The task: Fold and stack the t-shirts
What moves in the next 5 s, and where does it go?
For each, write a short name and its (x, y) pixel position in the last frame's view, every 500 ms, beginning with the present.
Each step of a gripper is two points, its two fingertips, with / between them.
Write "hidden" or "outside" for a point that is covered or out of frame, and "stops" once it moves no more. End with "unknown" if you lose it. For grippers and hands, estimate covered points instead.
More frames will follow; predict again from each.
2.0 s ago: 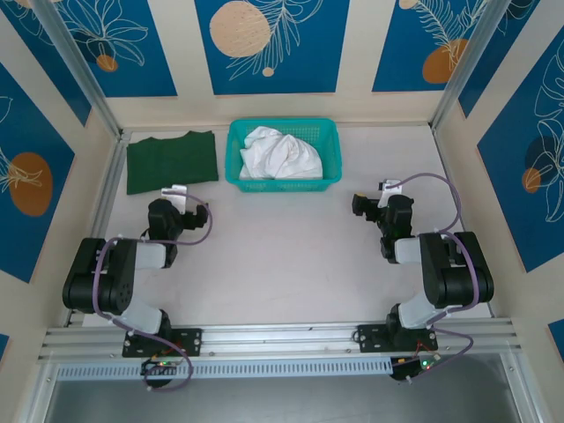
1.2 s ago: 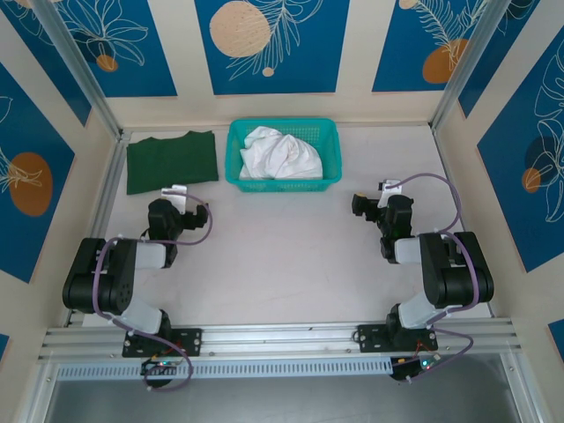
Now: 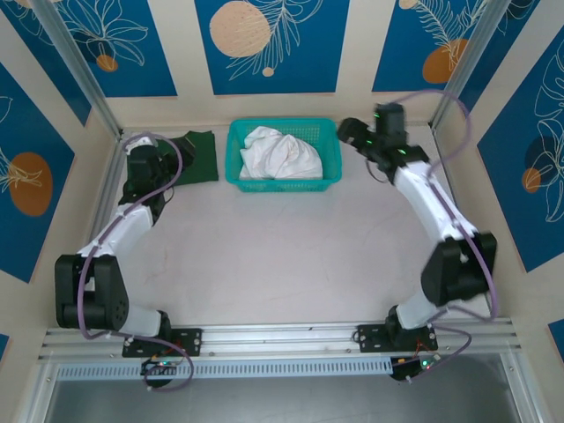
white printed t-shirt: (279, 158) (279, 158) (277, 154) (289, 185) (304, 224) (314, 248) (324, 250) (324, 251) (318, 251) (296, 246) (279, 236)
teal plastic basket: (284, 155) (284, 155) (284, 155) (284, 155) (284, 155) (284, 155) (283, 154) (283, 149) (317, 140) (390, 140) (394, 142)
robot's left gripper: (163, 162)/(186, 145) (201, 189)/(227, 175) (202, 199)/(227, 189) (214, 190)/(239, 182) (215, 183)/(240, 173) (259, 203)/(283, 200) (300, 234)/(319, 244) (315, 250)/(315, 250) (297, 240)/(297, 240) (266, 226)/(266, 226) (252, 216)/(252, 216)
robot's right gripper: (344, 129)/(366, 142) (271, 156)/(298, 162) (285, 159)/(286, 159) (299, 78)/(300, 78) (325, 168)/(326, 168) (316, 214)/(331, 217) (346, 178)/(364, 193) (331, 163)/(338, 168) (366, 163)/(369, 165) (434, 168)/(443, 174) (380, 139)/(397, 151)

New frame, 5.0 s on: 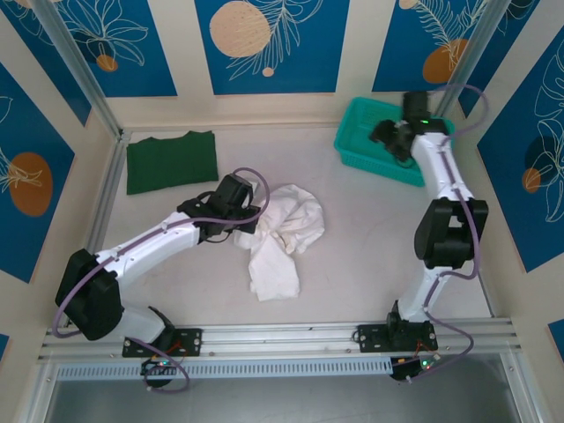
white printed t-shirt: (279, 236) (278, 236) (273, 235) (273, 235) (281, 235) (282, 236) (283, 236) (288, 232) (298, 230) (309, 185) (320, 128)
teal plastic basket: (394, 142) (396, 142) (402, 138) (408, 136) stops
robot's left gripper: (252, 216)/(252, 216) (248, 218)/(248, 218) (243, 218)/(243, 218) (245, 216)/(245, 216) (271, 201)/(271, 201) (282, 192)/(282, 192) (287, 193)/(287, 193) (257, 193)/(275, 190) (271, 214)/(287, 207) (292, 200)/(292, 200) (288, 57)/(288, 57)
robot's right gripper: (377, 139)/(394, 151) (301, 150)/(318, 155) (351, 163)/(369, 169) (401, 166)/(418, 176) (407, 154)/(426, 165) (325, 160)/(339, 169) (303, 201)/(306, 204) (326, 170)/(327, 171) (336, 168)/(336, 168) (343, 169)/(344, 170) (369, 80)/(370, 80)

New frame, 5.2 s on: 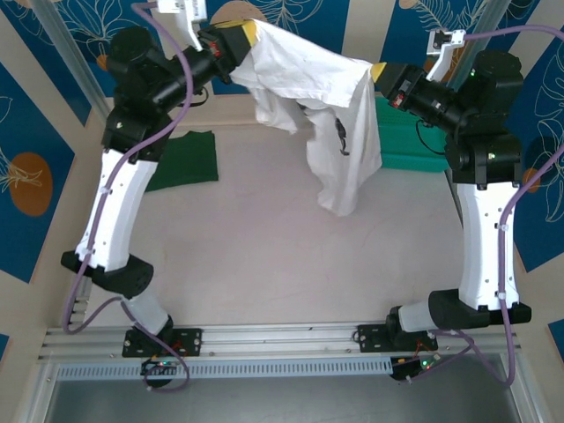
white printed t-shirt: (324, 106) (298, 120) (289, 128) (275, 157) (261, 187) (253, 204) stops
robot's left gripper: (253, 25)/(253, 25) (244, 37)/(244, 37) (211, 22)/(211, 22) (156, 112)/(171, 100) (178, 161)/(199, 145) (191, 197)/(205, 186) (181, 194)/(194, 183) (184, 197)/(195, 188) (186, 195)/(194, 188) (189, 195)/(196, 189) (192, 189)/(195, 186)
robot's right gripper: (376, 68)/(376, 69) (351, 84)/(351, 85) (365, 50)/(366, 50) (290, 80)/(308, 86) (313, 166)/(331, 173) (295, 200)/(307, 201) (292, 198)/(302, 198) (294, 197)/(298, 197) (297, 194)/(298, 194) (297, 186)/(298, 186) (298, 188)/(298, 188)

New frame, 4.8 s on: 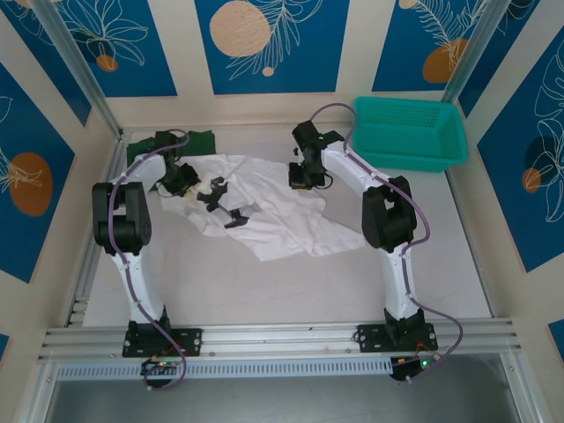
white printed t-shirt: (253, 204) (253, 204) (253, 204) (253, 204) (253, 204) (253, 204) (249, 191) (240, 158) (230, 125) (241, 151) (253, 190)
robot's left gripper: (191, 191)/(196, 186) (192, 186)/(195, 184) (192, 184)/(197, 180) (195, 184)/(201, 179) (200, 186)/(207, 180) (198, 183)/(205, 177) (200, 176)/(200, 176) (155, 69)/(155, 69) outside outside (183, 71)/(200, 62)
robot's right gripper: (297, 188)/(298, 188) (300, 185)/(301, 185) (301, 180)/(302, 181) (302, 180)/(303, 180) (303, 179)/(303, 180) (303, 180)/(303, 180) (308, 180)/(308, 180) (357, 119)/(358, 119) (415, 48)/(416, 48) (405, 34)/(406, 34) (336, 90)/(346, 92)

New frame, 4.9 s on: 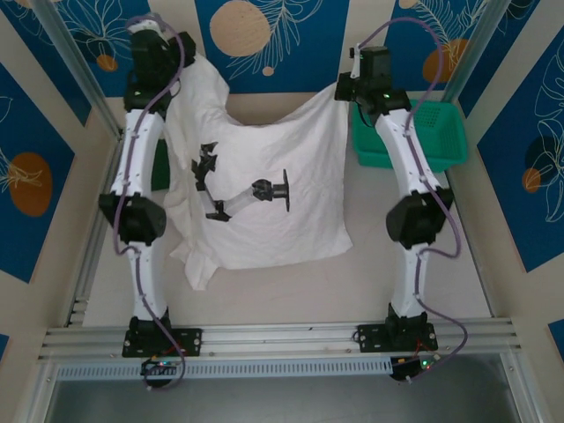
white printed t-shirt: (253, 185) (253, 209) (253, 209) (253, 209) (252, 209) (249, 212) (248, 214) (248, 214) (251, 206) stops
robot's left gripper: (180, 41)/(188, 36) (148, 105)/(177, 91) (147, 225)/(169, 211) (160, 224)/(174, 215) (156, 234)/(169, 225) (148, 238)/(148, 238) (131, 252)/(144, 239) (192, 204)/(205, 198) (207, 208)/(219, 203) (204, 192)/(227, 184) (178, 249)/(191, 238)
robot's right gripper: (346, 80)/(347, 80) (351, 103)/(378, 117) (335, 216)/(356, 225) (328, 236)/(346, 245) (334, 237)/(351, 248) (344, 239)/(356, 249) (349, 235)/(360, 246) (324, 216)/(336, 224) (326, 214)/(338, 222) (328, 192)/(346, 206) (327, 239)/(346, 250)

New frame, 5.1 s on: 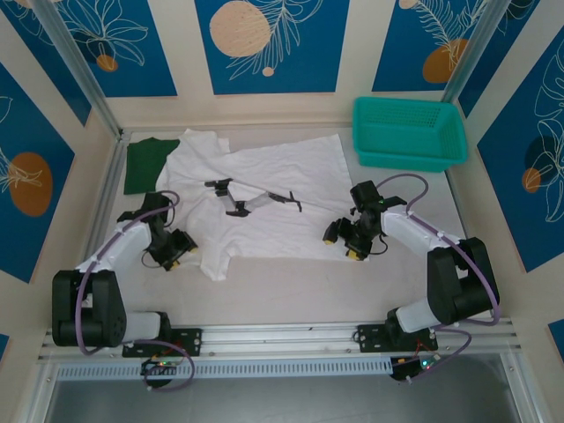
robot's left gripper: (179, 262)/(192, 251) (182, 267)/(189, 261) (187, 236)/(187, 236) (202, 207)/(209, 199) (190, 205)/(194, 201) (196, 246)/(200, 238) (200, 240)/(203, 234) (201, 228)/(201, 228) (187, 243)/(187, 243) (177, 281)/(177, 281) (169, 285)/(169, 285)
robot's right gripper: (328, 242)/(347, 253) (331, 242)/(349, 254) (331, 237)/(348, 248) (328, 234)/(345, 246) (287, 220)/(305, 229) (288, 223)/(305, 231) (293, 226)/(310, 235) (302, 230)/(318, 239) (332, 240)/(348, 252) (363, 244)/(375, 257) (362, 255)/(371, 265)

